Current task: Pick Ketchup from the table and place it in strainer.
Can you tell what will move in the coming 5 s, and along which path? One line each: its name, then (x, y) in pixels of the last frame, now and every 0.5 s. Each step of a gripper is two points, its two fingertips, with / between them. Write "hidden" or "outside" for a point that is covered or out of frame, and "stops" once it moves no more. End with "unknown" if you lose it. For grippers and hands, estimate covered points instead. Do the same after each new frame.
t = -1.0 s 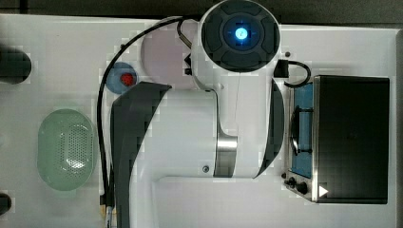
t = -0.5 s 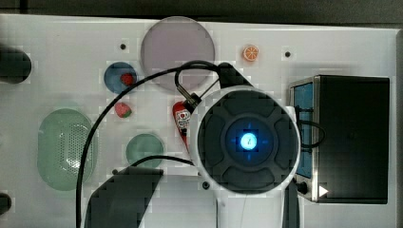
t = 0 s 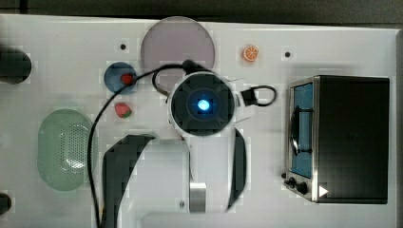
red ketchup bottle: hidden hidden hidden (187, 128) (188, 125) (189, 120) (181, 117) (142, 125) (94, 142) (71, 146) (74, 148)
gripper: (217, 124)/(184, 106) (211, 129)/(181, 128) (201, 124)/(174, 129) (201, 135)/(177, 139) (199, 130)/(183, 132) (203, 128)/(185, 132) (199, 120)/(176, 125) (152, 131)/(130, 134) (96, 148)/(75, 150) (75, 155)/(54, 154) (82, 157)/(52, 154)

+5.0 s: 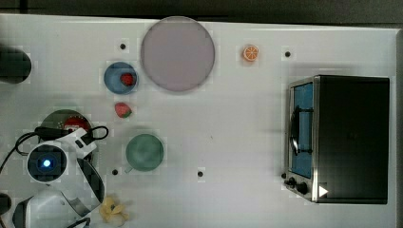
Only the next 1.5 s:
gripper: (83, 156)/(52, 153) (84, 141)/(51, 136) (149, 123)/(118, 106) (223, 144)/(196, 112)

